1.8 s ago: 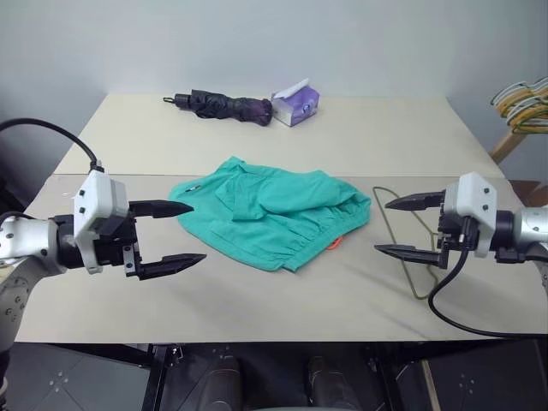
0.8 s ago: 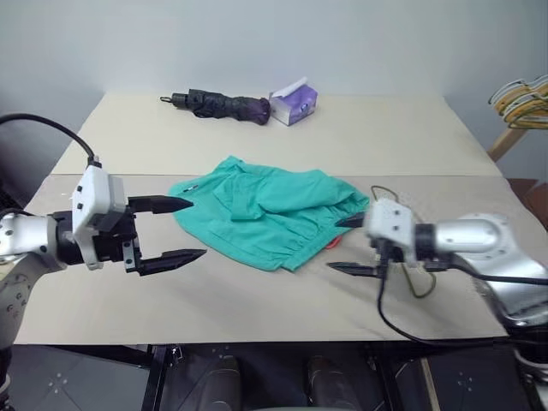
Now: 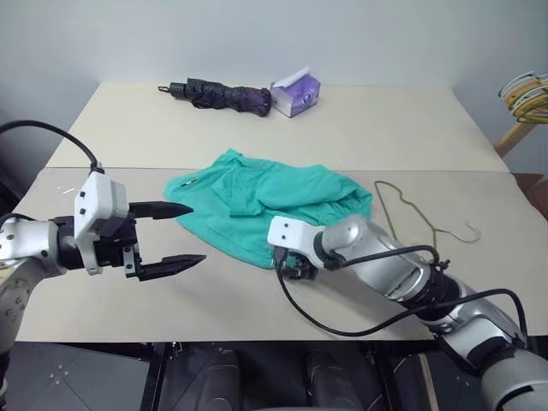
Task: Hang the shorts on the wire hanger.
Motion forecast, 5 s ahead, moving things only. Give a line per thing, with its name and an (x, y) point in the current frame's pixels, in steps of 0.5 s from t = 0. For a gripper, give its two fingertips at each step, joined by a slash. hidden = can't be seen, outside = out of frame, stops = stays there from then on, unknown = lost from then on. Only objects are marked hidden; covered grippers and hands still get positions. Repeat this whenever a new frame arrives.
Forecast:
teal shorts: (268, 208) (272, 205) (280, 205) (284, 207) (282, 214) (273, 192) (267, 127) (274, 103) (263, 191) (259, 238) (266, 169)
olive green wire hanger: (419, 235) (421, 235) (421, 237) (416, 236) (409, 232) (404, 230) (404, 229) (407, 230) (397, 229) (399, 230) (406, 232)
left gripper: (193, 211)/(207, 257) (194, 210)/(208, 256) (198, 216)/(205, 257) (208, 214)/(209, 240) (201, 224)/(200, 234) (187, 182)/(187, 187) (183, 75)/(183, 79) (204, 68)/(204, 72) (187, 214)/(187, 221) (171, 275)/(170, 285) (190, 146)/(190, 154)
right gripper: (284, 252)/(281, 270) (297, 244)/(295, 250) (328, 234)/(327, 240) (340, 229)/(339, 235) (345, 232)/(344, 239) (350, 180)/(349, 187) (352, 73)/(352, 80) (364, 57)/(363, 64) (351, 177)/(351, 185) (351, 238)/(351, 248) (354, 132)/(353, 141)

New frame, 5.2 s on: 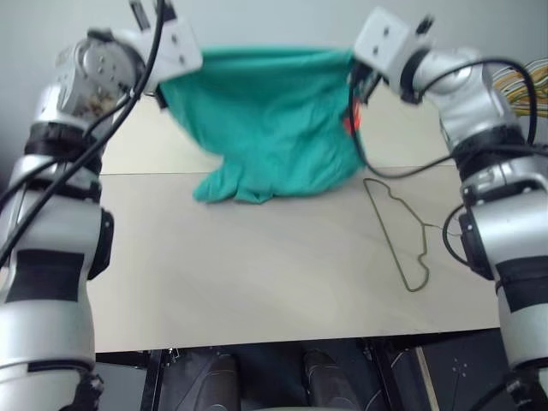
teal shorts: (269, 122) (287, 39) (264, 170) (257, 211) (253, 249) (255, 267) (253, 266) (247, 267) (241, 269) (217, 283) (199, 295)
olive green wire hanger: (408, 232) (414, 235) (392, 226) (393, 229) (397, 231) (400, 233) (398, 231) (397, 224) (411, 204) (364, 166) (336, 173)
left gripper: (203, 62)/(203, 69) (221, 0)/(221, 0) (206, 188)/(206, 193) (190, 261)/(190, 270) (186, 322)/(188, 333) (189, 271)/(172, 320) (234, 199)/(236, 247) (252, 192)/(254, 239) (264, 178)/(266, 225) (273, 152)/(282, 191) (276, 187)/(279, 221)
right gripper: (351, 60)/(349, 67) (384, 0)/(382, 2) (341, 182)/(341, 189) (336, 229)/(338, 237) (341, 265)/(346, 275) (372, 253)/(373, 293) (424, 245)/(406, 266) (415, 253)/(411, 259) (426, 248)/(421, 254) (410, 178)/(410, 183) (385, 166)/(384, 172)

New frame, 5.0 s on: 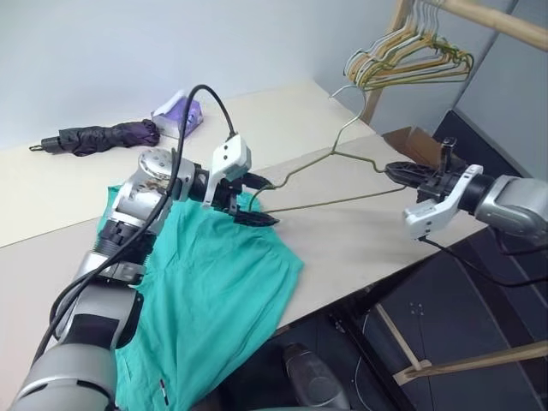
teal shorts: (199, 295) (195, 295) (195, 295) (204, 294) (218, 287) (220, 285) (222, 283) (227, 281) (240, 272) (247, 271) (248, 270)
olive green wire hanger: (336, 173) (327, 166) (317, 166) (313, 188) (319, 191) (322, 191) (358, 193) (374, 228) (364, 226) (348, 214) (344, 207)
left gripper: (276, 187)/(279, 221) (276, 205)/(277, 215) (265, 205)/(267, 211) (256, 209)/(257, 214) (257, 211)/(258, 216) (252, 205)/(253, 216) (235, 179)/(241, 217) (229, 196)/(230, 236) (224, 200)/(228, 241) (222, 200)/(225, 242) (220, 205)/(223, 247)
right gripper: (385, 166)/(384, 172) (380, 159)/(380, 164) (363, 159)/(363, 184) (374, 173)/(368, 216) (360, 198)/(356, 226) (359, 219)/(358, 224) (388, 242)/(386, 247) (387, 284)/(386, 289) (378, 283)/(377, 288) (365, 267)/(364, 271) (362, 257)/(360, 260)

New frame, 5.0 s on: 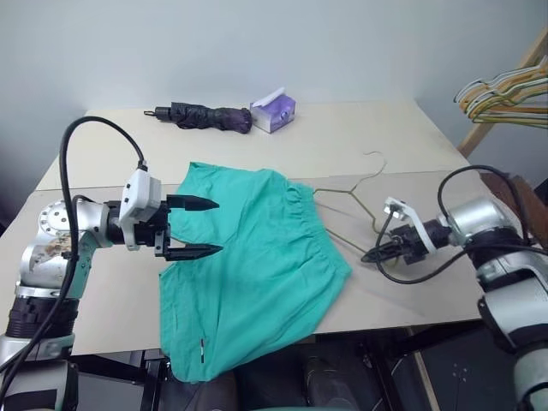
teal shorts: (248, 270) (245, 263) (237, 261) (221, 275) (212, 283) (210, 283) (208, 283) (208, 283) (210, 282) (222, 277) (236, 271)
olive green wire hanger: (344, 207) (331, 186) (310, 179) (293, 190) (280, 195) (270, 186) (261, 177) (259, 170) (261, 170) (256, 165) (247, 179)
left gripper: (220, 205)/(223, 247) (223, 188)/(226, 230) (226, 163)/(228, 205) (244, 180)/(240, 214) (249, 202)/(245, 214) (240, 201)/(237, 210) (230, 200)/(229, 206) (227, 198)/(227, 203) (230, 197)/(230, 201) (226, 194)/(226, 199) (216, 207)/(214, 212)
right gripper: (362, 257)/(360, 260) (368, 227)/(366, 231) (361, 208)/(360, 212) (349, 214)/(347, 219) (340, 222)/(337, 228) (343, 225)/(333, 235) (346, 227)/(329, 243) (313, 237)/(296, 250) (275, 249)/(276, 254) (302, 232)/(303, 237) (312, 212)/(313, 217)

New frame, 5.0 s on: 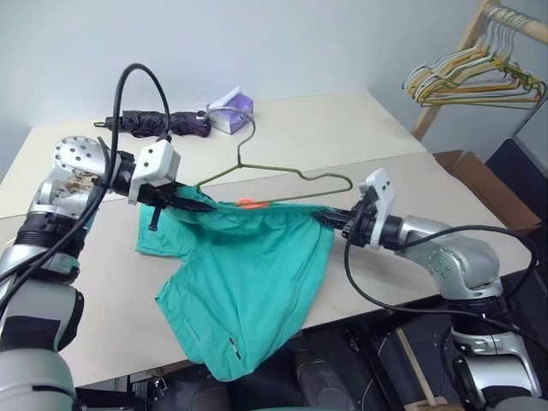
teal shorts: (236, 271) (234, 273) (232, 274) (230, 275) (225, 276) (221, 277) (220, 277) (220, 277) (219, 277) stops
olive green wire hanger: (247, 179) (243, 180) (240, 181) (241, 182) (256, 183) (264, 184) (260, 187) (258, 190) (259, 191) (260, 196) (257, 210)
left gripper: (216, 207)/(214, 212) (212, 207)/(210, 211) (208, 206)/(206, 210) (208, 204)/(206, 208) (224, 206)/(222, 211) (234, 202)/(231, 212) (225, 176)/(220, 209) (190, 175)/(184, 206) (181, 192)/(178, 201) (182, 184)/(178, 192) (185, 174)/(176, 184)
right gripper: (312, 212)/(313, 217) (336, 206)/(329, 220) (361, 200)/(346, 223) (384, 173)/(361, 208) (345, 186)/(335, 203) (320, 197)/(319, 202) (316, 203)/(315, 208) (314, 207)/(313, 213) (315, 208)/(313, 213) (316, 213)/(314, 218) (314, 224)/(312, 229)

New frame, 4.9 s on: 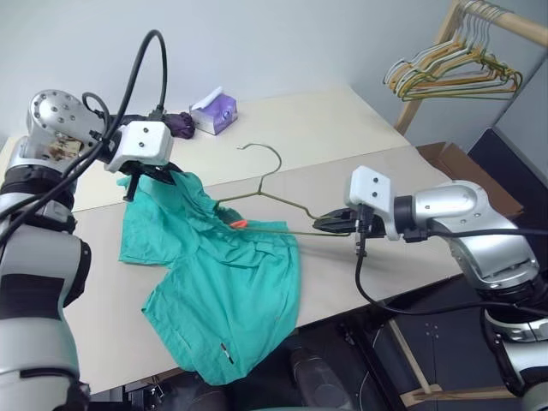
olive green wire hanger: (258, 207) (250, 216) (235, 202) (235, 195) (249, 197) (250, 188) (249, 182) stops
left gripper: (185, 175)/(176, 185) (183, 171)/(175, 181) (180, 170)/(173, 181) (167, 165)/(157, 181) (164, 146)/(159, 187) (188, 168)/(180, 202) (208, 189)/(203, 207) (207, 194)/(205, 199) (204, 200)/(202, 205) (206, 203)/(204, 208) (207, 205)/(205, 210)
right gripper: (314, 221)/(313, 226) (308, 230)/(306, 235) (290, 222)/(288, 227) (287, 221)/(286, 226) (303, 221)/(301, 225) (304, 212)/(302, 217) (303, 205)/(302, 210) stops

